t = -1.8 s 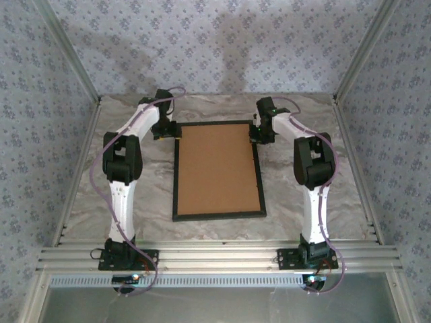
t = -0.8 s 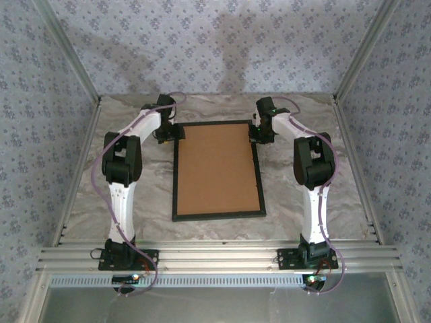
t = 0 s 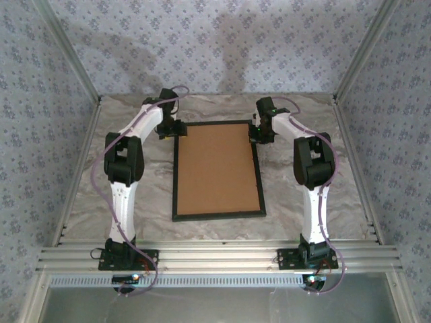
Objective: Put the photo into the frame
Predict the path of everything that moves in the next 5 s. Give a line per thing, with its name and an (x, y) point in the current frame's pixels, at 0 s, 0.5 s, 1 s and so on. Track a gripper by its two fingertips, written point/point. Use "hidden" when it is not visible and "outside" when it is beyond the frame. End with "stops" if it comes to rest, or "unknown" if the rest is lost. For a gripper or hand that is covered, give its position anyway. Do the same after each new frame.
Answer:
robot's left gripper: (169, 138)/(182, 136) (163, 142)/(176, 140) (164, 142)/(177, 140) (166, 142)/(179, 141) (168, 142)/(180, 141) (168, 142)/(181, 141) (170, 142)/(183, 142) (170, 141)/(183, 141) (173, 137)/(187, 136) (157, 145)/(174, 144) (160, 165)/(176, 163)

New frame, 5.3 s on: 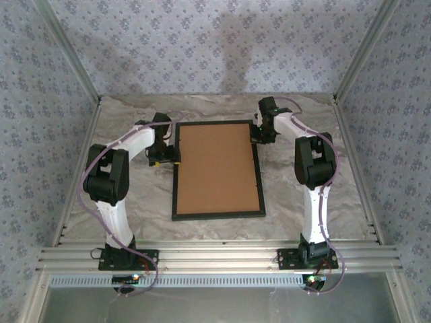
robot's left gripper: (160, 165)/(176, 163) (162, 168)/(178, 166) (161, 169)/(177, 167) (167, 171)/(182, 169) (163, 169)/(179, 167) (158, 173)/(174, 170) (161, 173)/(177, 170) (160, 171)/(176, 169) (162, 171)/(178, 169) (167, 173)/(182, 171) (165, 170)/(181, 169)

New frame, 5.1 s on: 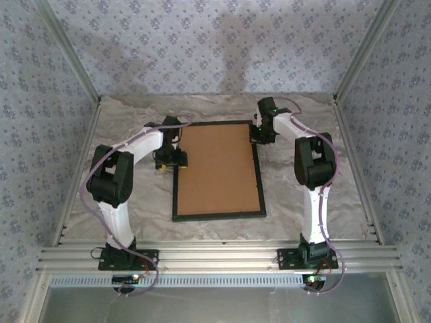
robot's left gripper: (166, 168)/(182, 167) (155, 172)/(172, 168) (158, 195)/(175, 191) (158, 198)/(175, 195) (158, 200)/(175, 196) (159, 200)/(176, 196) (166, 202)/(183, 200) (164, 197)/(181, 196) (152, 168)/(170, 161) (164, 160)/(181, 150) (178, 160)/(195, 151)
robot's right gripper: (253, 142)/(254, 142) (253, 143)/(254, 143) (253, 143)/(254, 143) (253, 143)/(254, 143) (253, 143)/(254, 143) (253, 143)/(254, 143) (254, 143)/(255, 143) (254, 142)/(255, 142) (254, 140)/(263, 142) (254, 162)/(274, 164) (247, 190)/(267, 191)

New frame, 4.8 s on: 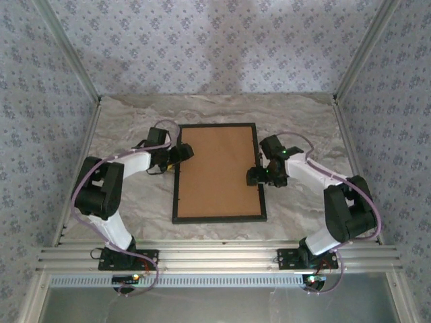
black picture frame with brown backing: (218, 172) (219, 168) (218, 162) stops
robot's left gripper: (174, 163)/(191, 154) (184, 146)/(200, 137) (176, 127)/(193, 118) (156, 170)/(177, 162) (160, 193)/(179, 181) (164, 185)/(183, 173) (162, 158)/(179, 146) (168, 144)/(185, 134) (154, 162)/(173, 154) (158, 167)/(173, 162) (161, 167)/(175, 163)
robot's right gripper: (251, 183)/(271, 183) (238, 195)/(257, 196) (247, 170)/(265, 176) (267, 120)/(284, 126) (257, 123)/(273, 126) (259, 138)/(275, 141) (262, 166)/(279, 168) (262, 167)/(280, 171) (268, 135)/(277, 136) (269, 136)/(277, 136) (267, 139)/(275, 139)

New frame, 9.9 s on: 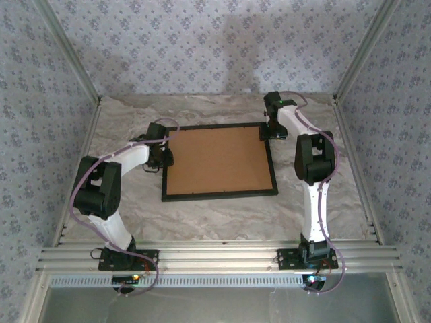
robot's right gripper: (264, 140)/(276, 139) (262, 141)/(273, 141) (256, 142)/(267, 143) (262, 145)/(273, 147) (274, 161)/(286, 163) (270, 166)/(282, 166) (269, 166)/(281, 166) (272, 165)/(284, 165) (269, 166)/(281, 167) (268, 167)/(280, 167) (264, 167)/(278, 168)

